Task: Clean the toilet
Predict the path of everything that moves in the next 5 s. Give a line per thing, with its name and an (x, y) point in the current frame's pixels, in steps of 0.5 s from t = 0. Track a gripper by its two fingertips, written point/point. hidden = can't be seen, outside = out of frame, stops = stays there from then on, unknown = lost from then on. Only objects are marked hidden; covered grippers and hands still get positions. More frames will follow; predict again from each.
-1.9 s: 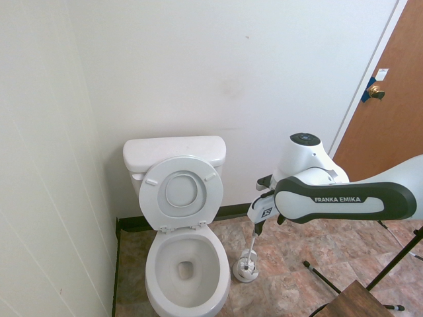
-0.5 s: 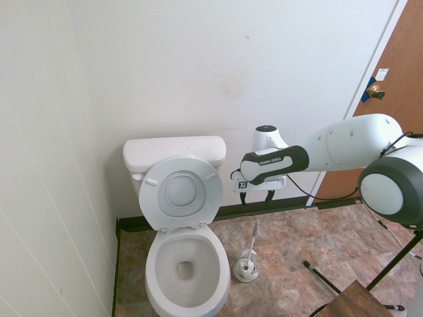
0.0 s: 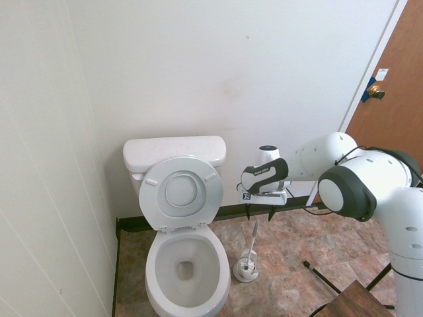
white toilet brush: (251, 250) (251, 250) (251, 250) (251, 250) (251, 250) (251, 250) (251, 250) (251, 250) (253, 250) (267, 241) (271, 223)
robot gripper: (249, 221)/(269, 221) (246, 221)/(265, 223) (247, 222)/(265, 226) (247, 227)/(265, 231) (246, 229)/(262, 233) (248, 229)/(258, 232) (250, 229)/(255, 230) (252, 232)/(256, 233) (255, 235)/(259, 236) (270, 223)/(275, 224) (277, 205)/(282, 206)

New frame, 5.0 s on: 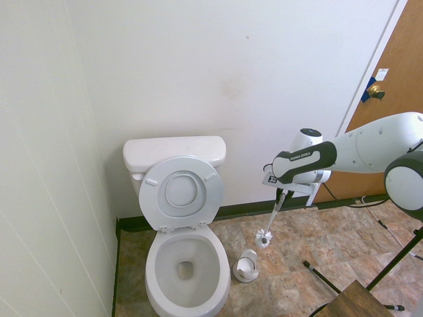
white toilet brush: (271, 223) (251, 212) (225, 225) (208, 234) (192, 243) (185, 250) (180, 256) (178, 260) (191, 253) (199, 247) (183, 244)
robot gripper: (277, 205)/(282, 206) (258, 192)/(264, 194) (232, 208)/(237, 209) (211, 219)/(216, 220) (191, 229)/(196, 230) (182, 238)/(188, 240) (175, 247)/(181, 248) (172, 253)/(178, 254) (188, 246)/(194, 248) (198, 240)/(204, 242) (181, 237)/(187, 238)

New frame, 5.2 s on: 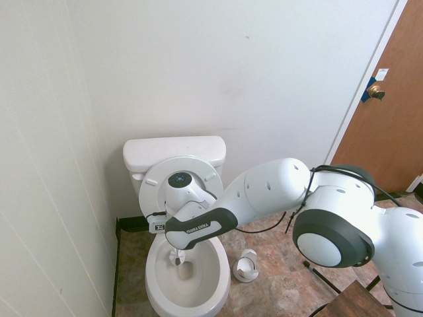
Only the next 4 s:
white toilet brush: (177, 242) (182, 237) (209, 223) (227, 225) (246, 228) (257, 234) (255, 243) (253, 247) (251, 249)
robot gripper: (174, 236)/(180, 237) (179, 231)/(185, 233) (210, 217)/(216, 219) (229, 216)/(234, 217) (247, 215)/(253, 216) (259, 217)/(264, 218) (256, 226)/(261, 227) (254, 230)/(258, 231) (251, 231)/(256, 232)

